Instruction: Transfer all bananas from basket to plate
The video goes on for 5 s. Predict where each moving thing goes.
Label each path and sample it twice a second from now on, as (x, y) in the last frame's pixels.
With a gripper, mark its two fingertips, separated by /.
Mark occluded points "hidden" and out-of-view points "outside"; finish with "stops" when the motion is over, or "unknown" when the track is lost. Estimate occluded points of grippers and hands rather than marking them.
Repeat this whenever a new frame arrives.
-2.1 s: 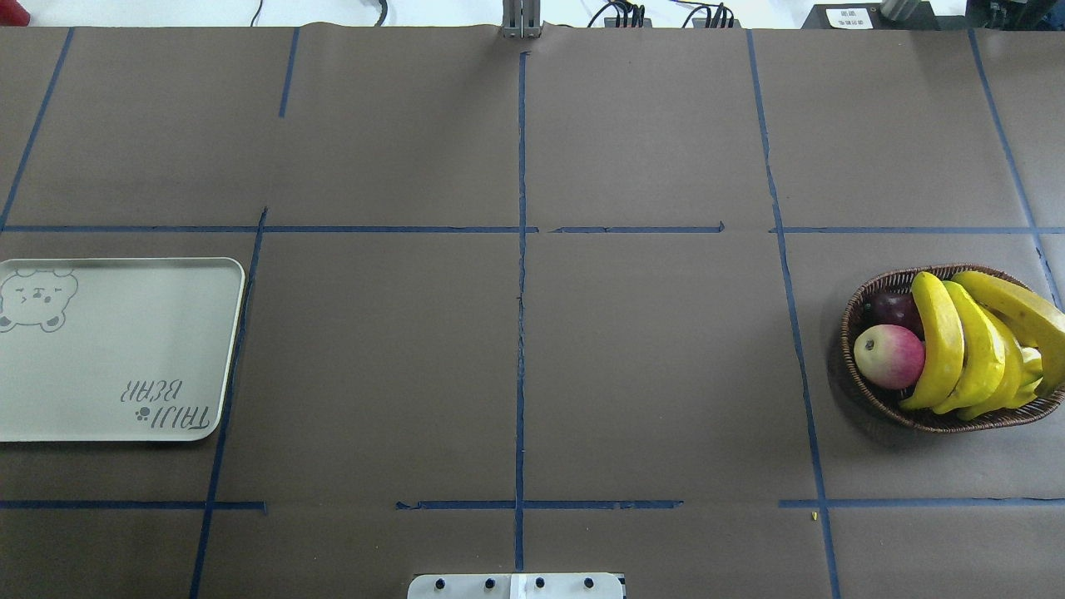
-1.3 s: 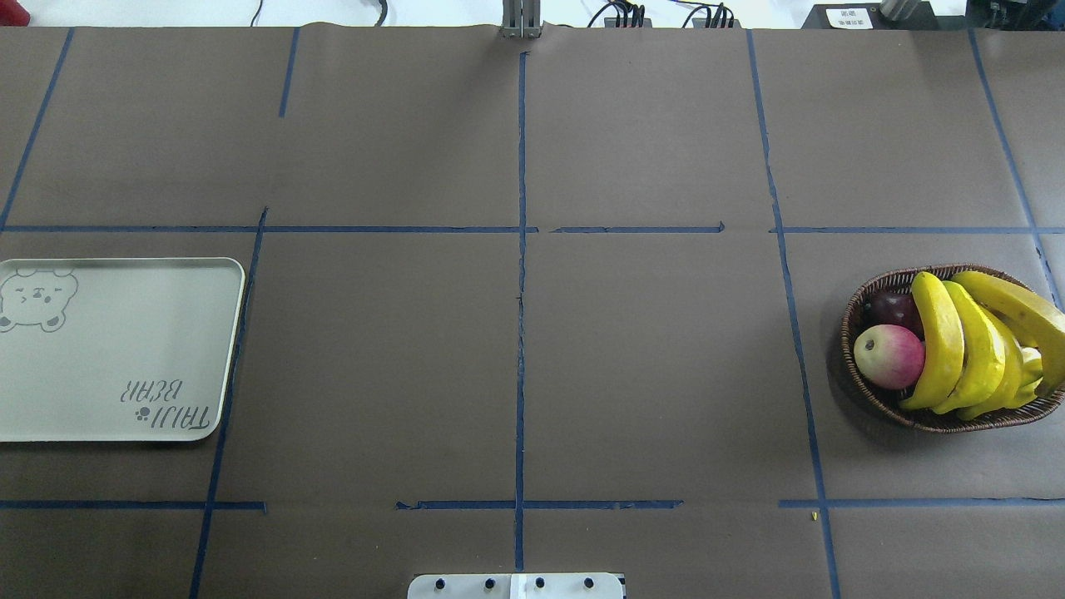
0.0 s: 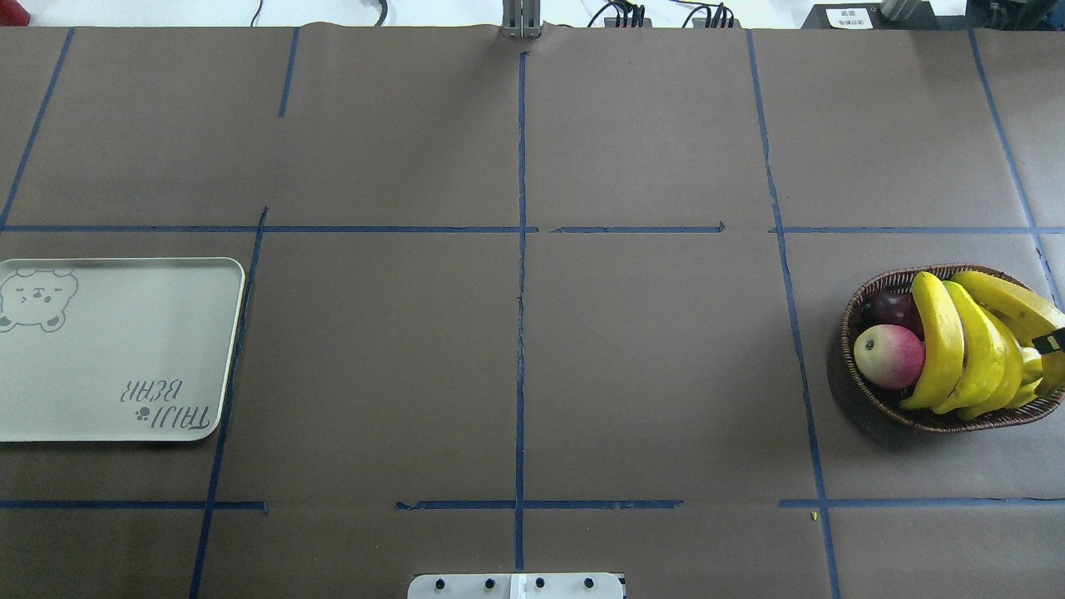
yellow banana: (1027, 318) (1025, 316) (1017, 300) (1009, 282) (1000, 263) (899, 260) (773, 261) (653, 269) (561, 294) (531, 305) (480, 312)
robot's left gripper: outside outside outside outside outside outside outside/(5, 218) (104, 255)/(155, 227) (248, 259)/(299, 216) (345, 263)/(393, 212) (398, 282)/(445, 226)
robot's right gripper: (1023, 346)/outside (1018, 348)/(1062, 335) (1025, 345)/(1045, 339) (1033, 330)/(1053, 325) (990, 293)/(1009, 287) (859, 278)/(878, 275) (723, 281)/(746, 282) (612, 299)/(637, 302) (542, 325)/(569, 327) (490, 338)/(518, 340) (461, 340)/(489, 342)

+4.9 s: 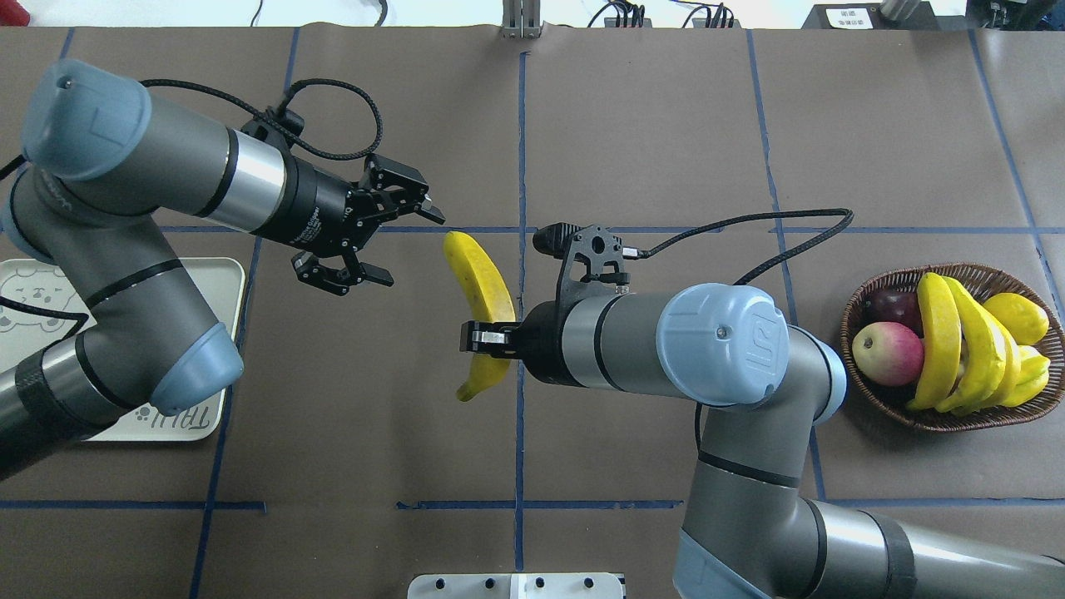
yellow banana: (483, 311) (471, 317) (464, 319) (462, 316) (451, 318) (440, 319) (367, 321) (265, 324) (162, 327) (25, 310) (14, 316)
robot's left gripper: (388, 275)/(436, 220) (430, 304)/(476, 249) (439, 305)/(484, 250) (464, 294)/(490, 262) (467, 290)/(482, 271) (441, 289)/(456, 270) (343, 271)/(357, 252) (226, 285)/(241, 268) (123, 294)/(141, 280) (30, 281)/(48, 268) (8, 290)/(26, 277)
robot's right gripper: (465, 340)/(493, 343) (447, 338)/(476, 343) (441, 348)/(470, 352) (440, 350)/(469, 354) (424, 345)/(490, 355) (449, 338)/(517, 351) (560, 312)/(623, 330) (670, 309)/(741, 320) (813, 318)/(883, 306) (916, 315)/(983, 296) (929, 316)/(996, 296)

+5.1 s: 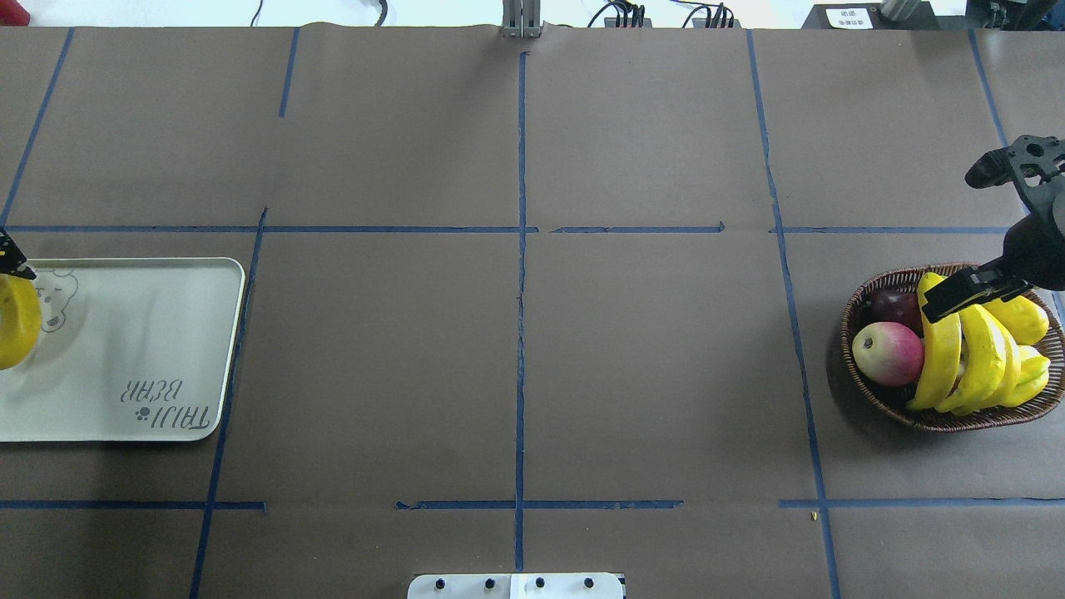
robot's left gripper: (7, 291)/(25, 278) outside/(28, 277) outside/(23, 224) outside/(34, 199) outside/(36, 200) outside/(33, 205) outside/(32, 212) stops
robot's right gripper: (929, 316)/(996, 296) (934, 316)/(1001, 296) (990, 327)/(1059, 306) (1011, 338)/outside (961, 354)/(1027, 350) (943, 365)/(1001, 360) (930, 365)/(987, 360) (921, 367)/(976, 360) (912, 368)/(964, 360) (923, 368)/(971, 360) (931, 366)/(963, 361)

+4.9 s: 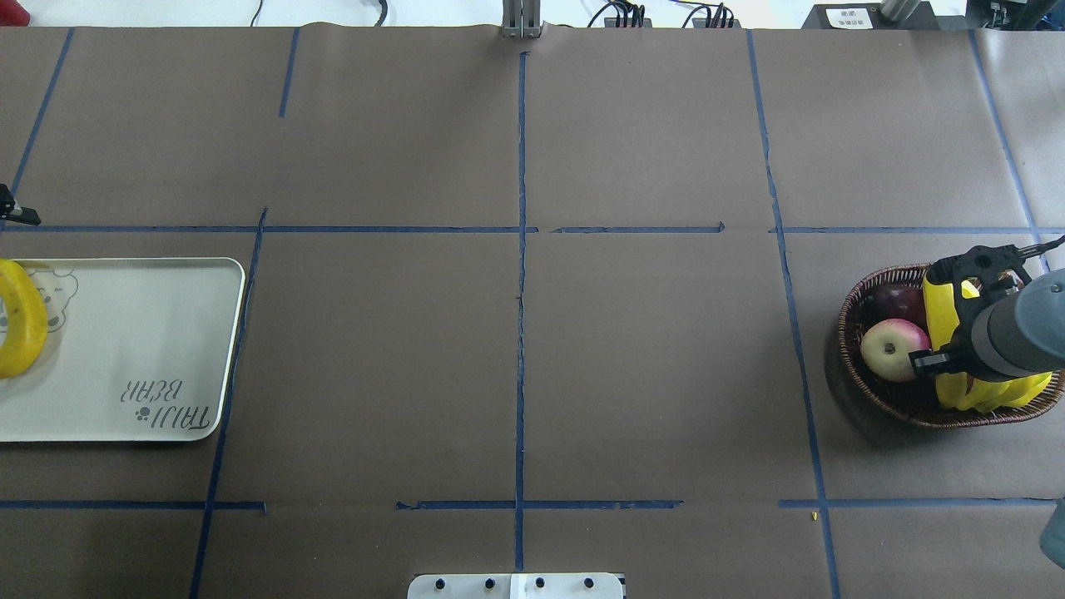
yellow banana: (945, 336) (948, 329) (952, 324) (849, 311) (732, 279) (661, 272) (557, 288) (495, 300) (471, 307) (460, 314) (457, 317)
robot's left gripper: outside/(35, 220) outside/(35, 220) outside/(42, 222) (52, 254)/(96, 220) (138, 226)/(179, 199) (225, 217)/(264, 180) (331, 234)/(370, 187) (411, 259)/(454, 211) (429, 283)/(474, 239) (455, 316)/(501, 274) (477, 309)/(501, 288)
robot's right gripper: (930, 367)/(965, 360) (933, 361)/(963, 356) (930, 357)/(961, 350) (840, 342)/(869, 337) (719, 303)/(743, 302) (614, 289)/(634, 291) (530, 301)/(551, 305) (478, 328)/(500, 331) (451, 327)/(476, 331) (443, 334)/(468, 338) (441, 336)/(466, 339)

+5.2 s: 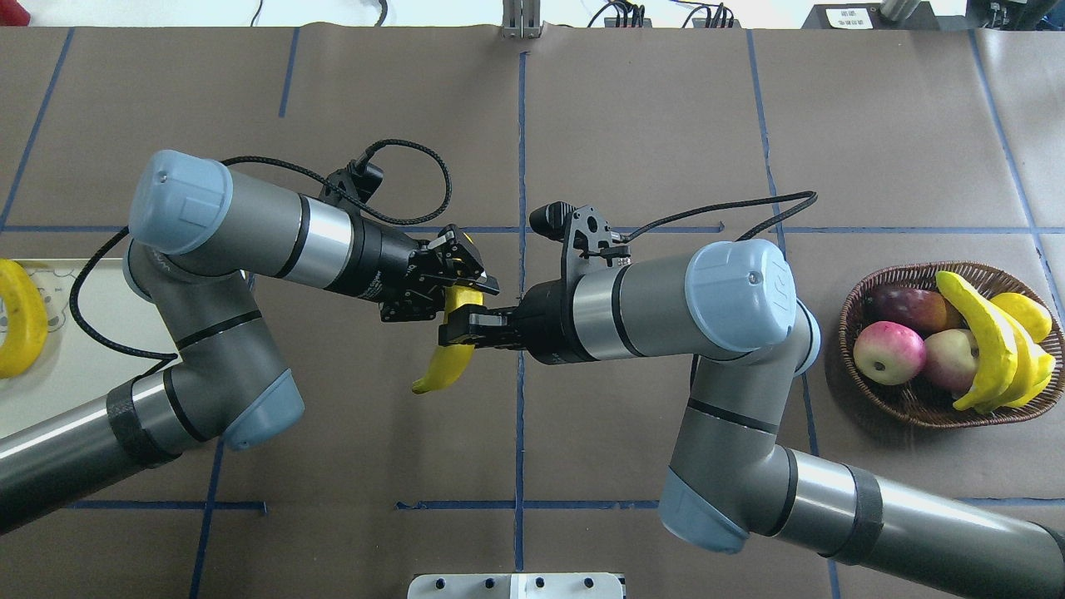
yellow banana: (456, 318) (436, 310) (414, 302) (350, 281) (254, 281) (139, 294) (38, 307) (51, 318) stops
robot's left gripper: (479, 306)/(497, 290) (473, 304)/(490, 288) (438, 285)/(453, 271) (330, 251)/(343, 236) (187, 261)/(201, 248) (75, 281)/(93, 270) (42, 288)/(62, 277) (8, 288)/(66, 260) (37, 273)/(93, 246) (96, 292)/(151, 270) (101, 295)/(156, 274)
robot's right gripper: (440, 336)/(465, 339) (427, 332)/(484, 340) (452, 332)/(515, 342) (517, 313)/(584, 328) (599, 303)/(667, 308) (664, 311)/(734, 307) (678, 317)/(749, 310) (684, 318)/(754, 312) (755, 341)/(825, 327) (853, 374)/(919, 355) (918, 360)/(983, 346)

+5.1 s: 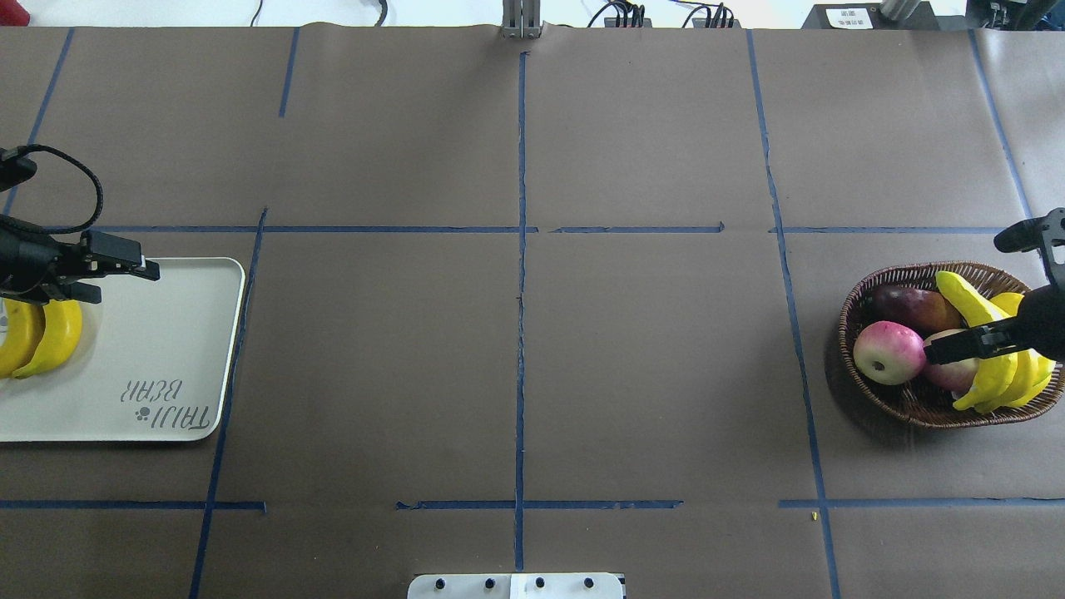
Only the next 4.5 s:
yellow banana: (985, 339) (985, 339) (985, 339) (985, 339) (981, 338) (973, 336) (969, 335) (967, 333) (947, 317) (905, 280)
robot's left gripper: (101, 295)/(156, 274) (101, 295)/(157, 274) (101, 295)/(157, 274) (101, 295)/(156, 274) (102, 295)/(157, 274) (101, 295)/(156, 275) (101, 296)/(156, 275) (101, 296)/(156, 275) (106, 295)/(160, 275) (163, 275)/(215, 258)
robot's right gripper: (926, 357)/(990, 343) (966, 347)/(1023, 336) (976, 351)/(1025, 343) (978, 354)/(1026, 347) (972, 358)/(1016, 351) (958, 355)/(995, 350) (957, 358)/(986, 354) (956, 361)/(985, 357) (956, 353)/(979, 349) (899, 311)/(920, 307)

